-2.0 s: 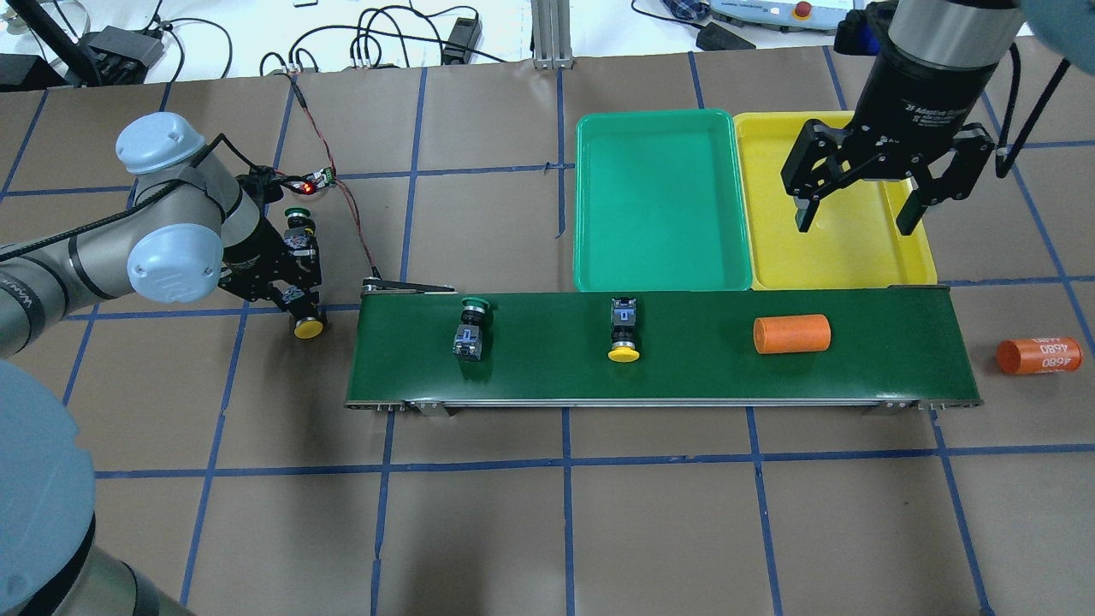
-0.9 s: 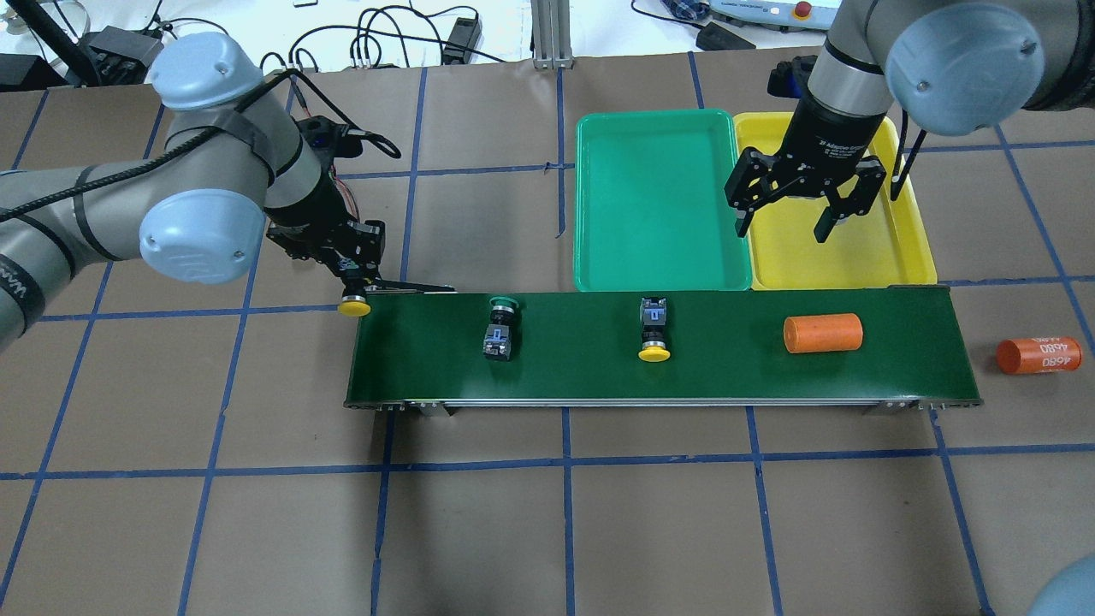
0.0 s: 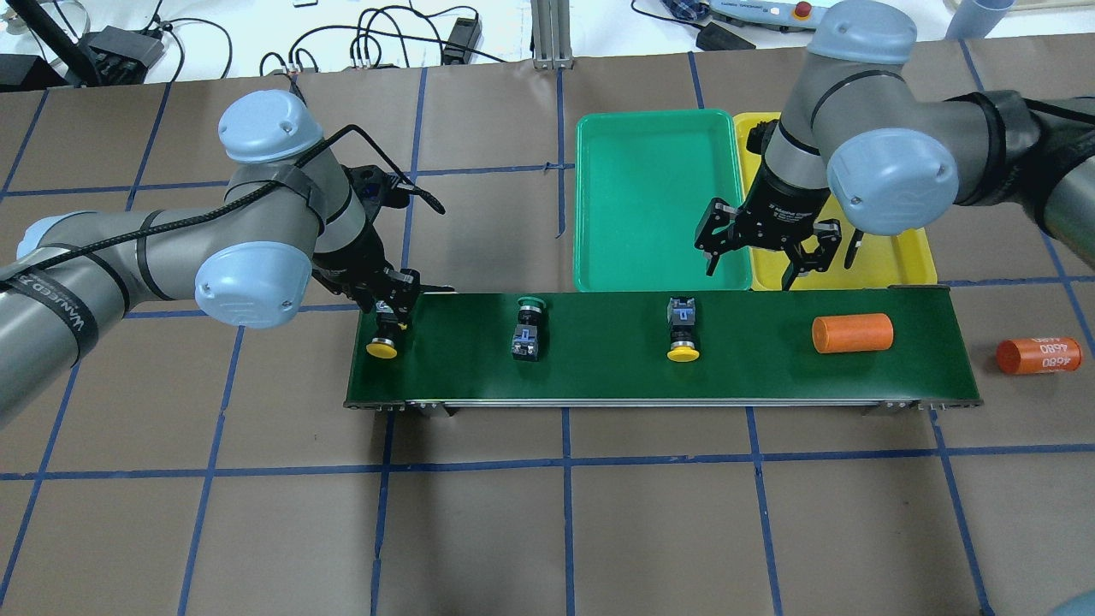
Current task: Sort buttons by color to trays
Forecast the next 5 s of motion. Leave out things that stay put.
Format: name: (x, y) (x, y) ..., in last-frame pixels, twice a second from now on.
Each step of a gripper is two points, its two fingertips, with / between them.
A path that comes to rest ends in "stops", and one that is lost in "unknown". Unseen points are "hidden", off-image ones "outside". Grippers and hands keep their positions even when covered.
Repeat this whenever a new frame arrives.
yellow push button: (387, 330) (402, 327) (414, 327) (429, 327) (437, 327) (452, 327) (468, 327) (484, 327) (500, 327) (519, 327) (533, 327)
yellow push button: (683, 330) (696, 330) (710, 330) (725, 330) (733, 330) (738, 317) (760, 291) (786, 265) (811, 238) stops
green push button: (529, 329) (542, 329) (554, 329) (569, 329) (578, 329) (593, 327) (610, 327) (626, 327) (642, 327) (661, 327) (676, 327)
green push button: hidden (299, 233) (299, 233) (299, 233) (299, 233) (299, 233) (295, 228) (289, 223) (283, 218) (343, 275) (368, 307)
plain orange cylinder: (852, 332) (867, 332) (881, 332) (896, 332) (904, 332) (922, 331) (941, 327) (959, 323) (978, 319) (982, 329) (982, 329)
robot's left gripper: (374, 309)/(402, 316) (343, 273)/(403, 285) (263, 233)/(323, 234) (246, 240)/(301, 236) (257, 246)/(310, 241) (263, 249)/(316, 244) (280, 252)/(314, 248) (276, 242)/(299, 240) (286, 248)/(313, 245) (345, 301)/(373, 300) (360, 325)/(387, 326)
robot's right gripper: (713, 270)/(782, 284) (709, 286)/(777, 301) (707, 292)/(774, 307) (707, 295)/(773, 309) (716, 305)/(759, 314) (730, 271)/(754, 275) (781, 199)/(805, 201) (794, 202)/(853, 207) (786, 258)/(854, 266) (761, 286)/(825, 299) (759, 293)/(823, 306)

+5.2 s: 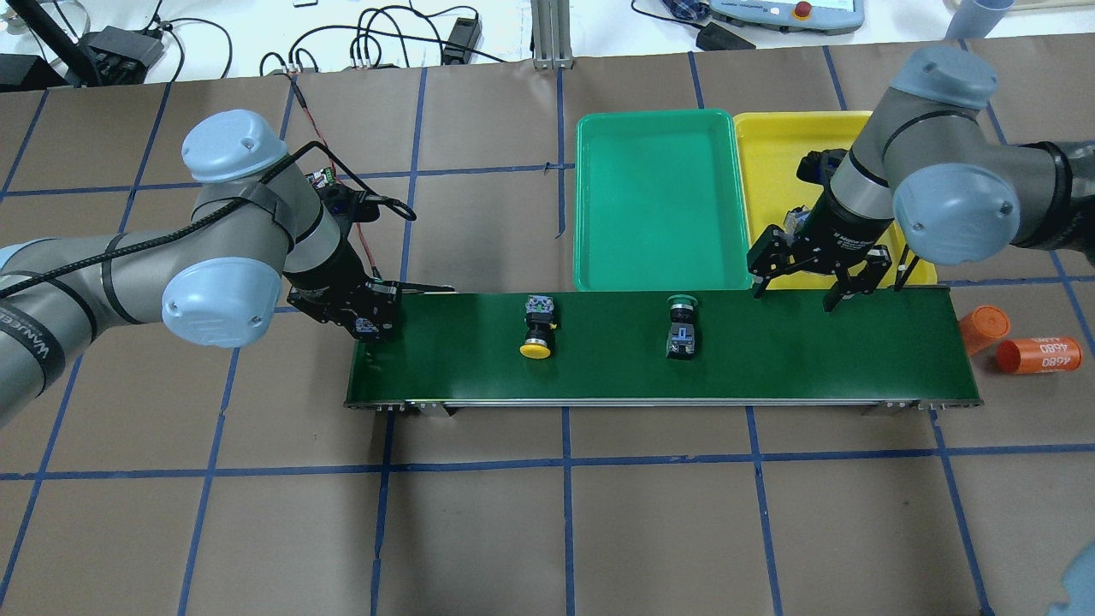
yellow push button: (539, 327) (554, 327) (570, 327) (585, 327) (599, 327) (614, 327) (630, 327) (645, 327) (659, 327) (674, 327) (688, 325)
green push button: (681, 327) (697, 327) (713, 327) (729, 327) (745, 327) (760, 327) (776, 327) (791, 326) (782, 295) (731, 203) (673, 211)
green push button: (371, 313) (384, 317) (397, 320) (411, 323) (425, 323) (439, 324) (454, 325) (469, 325) (484, 325) (497, 325) (511, 325)
robot's left gripper: (362, 334)/(389, 335) (364, 341)/(392, 342) (344, 319)/(406, 319) (266, 253)/(338, 259) (189, 251)/(277, 256) (166, 258)/(262, 257) (170, 268)/(265, 267) (172, 270)/(267, 269) (171, 269)/(266, 269) (168, 273)/(264, 273) (179, 277)/(273, 275)
robot's right gripper: (759, 293)/(824, 305) (758, 294)/(823, 307) (759, 291)/(824, 300) (759, 293)/(823, 301) (759, 295)/(823, 303) (758, 298)/(823, 307) (756, 308)/(820, 316) (769, 318)/(804, 322) (778, 296)/(801, 298) (716, 189)/(738, 193) (665, 183)/(701, 191)

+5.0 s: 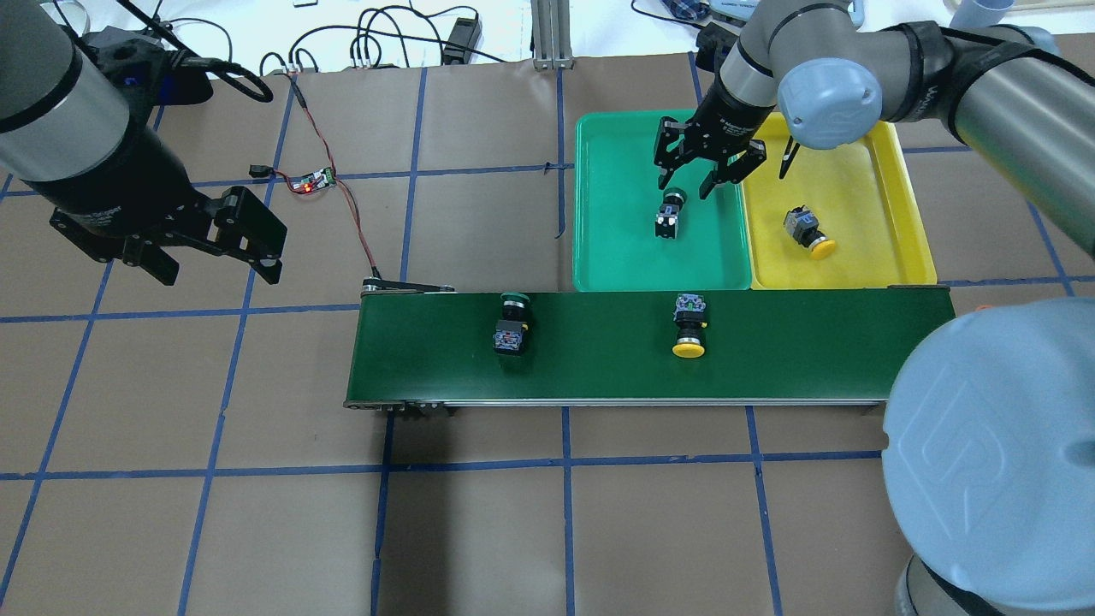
yellow push button: (690, 325) (704, 325) (719, 325) (733, 325) (747, 325) (760, 325) (773, 325) (788, 322) (819, 289) (834, 205) (822, 180)
green push button: (512, 325) (525, 325) (540, 324) (554, 323) (568, 323) (580, 323) (593, 323) (605, 323) (622, 323) (639, 323) (654, 323)
robot's left gripper: (181, 277)/(275, 275) (192, 278)/(284, 276) (195, 271)/(286, 269) (193, 267)/(285, 264) (193, 269)/(285, 267) (197, 273)/(288, 271) (198, 274)/(289, 272) (200, 279)/(290, 277) (183, 278)/(277, 277) (165, 292)/(263, 291) (163, 298)/(261, 297)
robot's right gripper: (665, 184)/(702, 193) (720, 221)/(783, 226) (780, 296)/(842, 302) (766, 297)/(828, 307) (758, 303)/(817, 315) (756, 308)/(815, 321) (756, 313)/(816, 325) (775, 315)/(822, 322) (808, 288)/(838, 291) (820, 196)/(849, 198) (812, 173)/(855, 174)

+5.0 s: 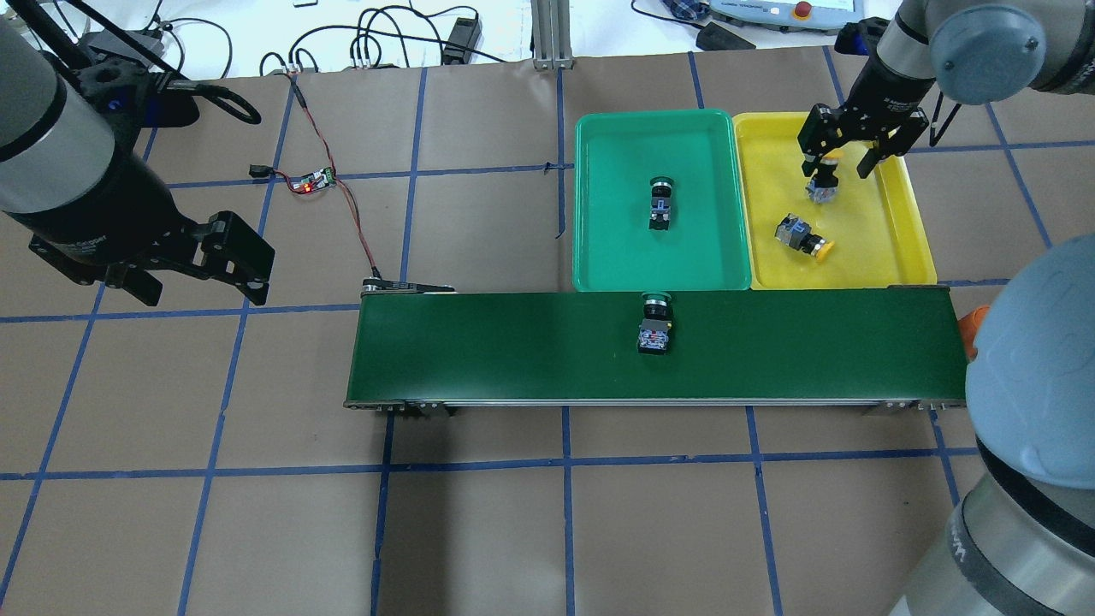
green push button: (655, 323) (669, 323) (685, 323) (700, 323) (714, 323) (729, 323) (743, 323) (758, 323) (772, 323) (787, 321) (799, 278)
robot's left gripper: (164, 298)/(262, 296) (172, 294)/(268, 291) (174, 291)/(270, 289) (176, 287)/(271, 285) (176, 285)/(270, 282) (176, 277)/(270, 275) (176, 271)/(270, 269) stops
robot's right gripper: (810, 173)/(857, 175) (781, 219)/(846, 222) (773, 300)/(839, 302) (782, 308)/(844, 316) (770, 308)/(831, 319) (763, 309)/(823, 321) (760, 317)/(819, 329) (758, 319)/(817, 331) (757, 320)/(816, 332) (762, 318)/(809, 330) (795, 284)/(823, 288)

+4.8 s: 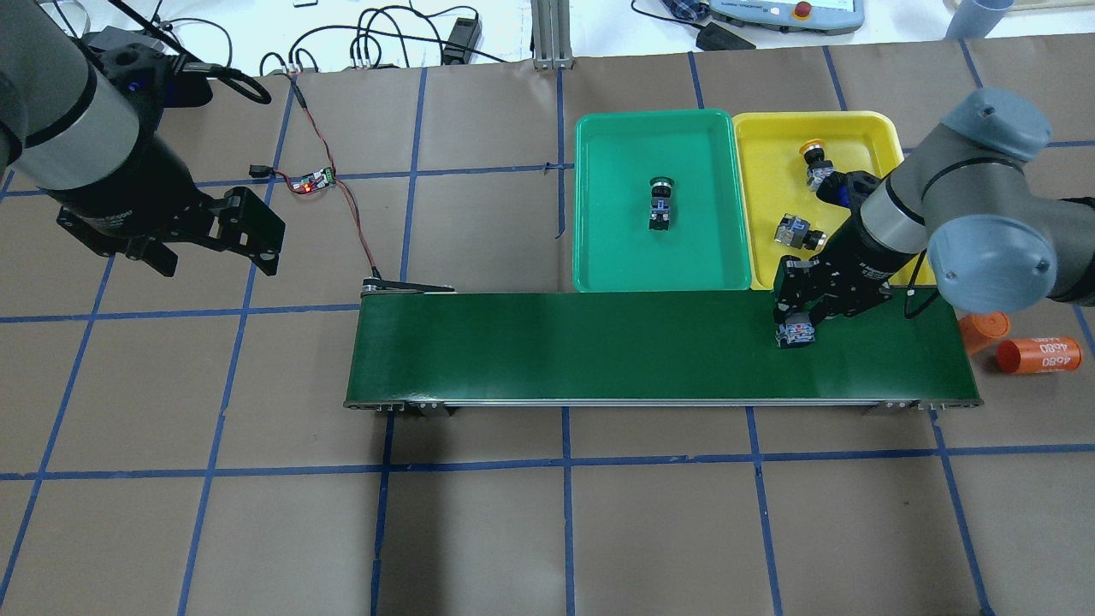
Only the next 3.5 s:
green push button: (794, 318) (804, 236) (718, 204) (693, 217) stops
robot's right gripper: (779, 315)/(806, 321) (795, 237)/(822, 241) (707, 202)/(733, 208) (708, 166)/(765, 178) (687, 152)/(766, 160) (751, 175)/(843, 170) (760, 187)/(851, 188) (760, 190)/(851, 192)

